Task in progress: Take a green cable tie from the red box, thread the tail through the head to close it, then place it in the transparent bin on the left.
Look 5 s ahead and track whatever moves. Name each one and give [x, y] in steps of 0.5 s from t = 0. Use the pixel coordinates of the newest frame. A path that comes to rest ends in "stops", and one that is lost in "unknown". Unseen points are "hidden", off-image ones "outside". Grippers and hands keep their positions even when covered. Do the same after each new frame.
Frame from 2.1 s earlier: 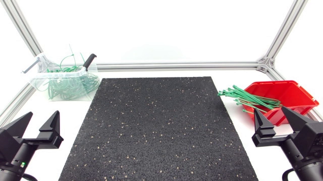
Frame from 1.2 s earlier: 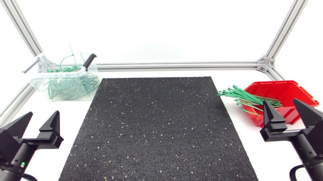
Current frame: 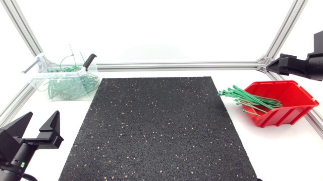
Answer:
green cable tie: [254, 114] [254, 114] [254, 114] [254, 114] [254, 114] [254, 114] [254, 114] [255, 114] [257, 113] [263, 106] [263, 94]
robot's right gripper: [280, 69] [277, 71] [272, 86] [260, 104] [256, 110] [251, 111] [250, 114] [250, 113] [252, 112] [257, 101] [260, 80]

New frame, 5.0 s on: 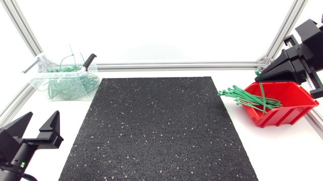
green cable tie: [263, 94] [242, 101] [221, 107] [205, 116] [195, 125] [188, 130] [177, 131] [169, 132] [157, 124] [145, 116] [139, 110]
robot's left gripper: [45, 117] [45, 117] [45, 117] [46, 117] [46, 117] [47, 117] [47, 117] [46, 118] [46, 115] [58, 113] [76, 105]
robot's right gripper: [260, 80] [245, 77] [221, 82] [203, 86] [189, 89] [185, 91] [170, 102] [163, 102] [154, 98] [134, 84] [129, 76]

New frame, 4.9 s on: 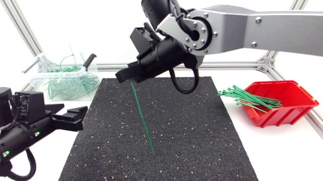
green cable tie: [140, 111] [136, 105] [129, 108] [130, 108] [129, 109] [128, 110] [128, 110] [126, 114] [123, 121] [117, 120] [118, 117]
robot's left gripper: [73, 109] [94, 101] [118, 97] [123, 96] [126, 95] [128, 95] [128, 96] [128, 95] [127, 100] [121, 101] [123, 102]
robot's right gripper: [129, 78] [129, 71] [127, 74] [128, 73] [128, 76] [129, 76] [129, 76] [130, 76] [131, 78] [152, 62] [159, 70]

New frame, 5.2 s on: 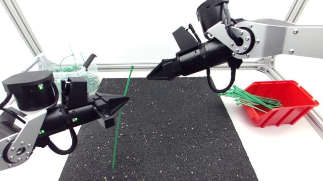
green cable tie: [119, 116] [120, 118] [121, 120] [122, 122] [122, 122] [123, 121] [134, 117] [143, 119] [142, 138] [146, 143] [142, 144]
robot's left gripper: [125, 101] [124, 100] [126, 103] [127, 105] [128, 106] [128, 106] [121, 106] [118, 103] [123, 103] [127, 107] [131, 109]
robot's right gripper: [153, 75] [137, 91] [134, 90] [133, 91] [131, 95] [129, 95] [136, 88] [146, 97] [143, 116] [144, 118] [141, 121]

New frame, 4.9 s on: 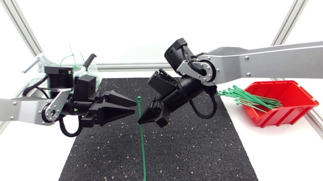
green cable tie: [143, 144] [141, 144] [141, 145] [140, 146] [140, 146] [140, 145] [141, 140] [141, 121] [141, 110] [140, 109] [139, 107]
robot's left gripper: [131, 109] [132, 110] [133, 109] [133, 109] [133, 109] [134, 109] [133, 106] [131, 81] [133, 69] stops
robot's right gripper: [141, 121] [139, 122] [138, 122] [138, 123] [138, 123] [138, 123] [139, 121] [151, 104] [171, 114] [176, 113] [177, 108]

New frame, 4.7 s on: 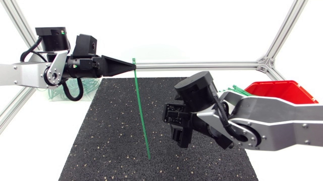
green cable tie: [140, 109] [139, 106] [136, 106] [133, 102] [131, 100] [131, 104] [132, 105] [134, 107] [136, 109] [142, 111] [148, 113]
robot's left gripper: [131, 69] [129, 66] [127, 66] [123, 61] [121, 61] [122, 63] [125, 66] [125, 67] [126, 71] [130, 94] [137, 92]
robot's right gripper: [175, 113] [171, 106] [154, 113] [146, 125] [143, 133] [141, 136] [140, 140] [140, 140] [139, 140] [138, 138] [148, 133]

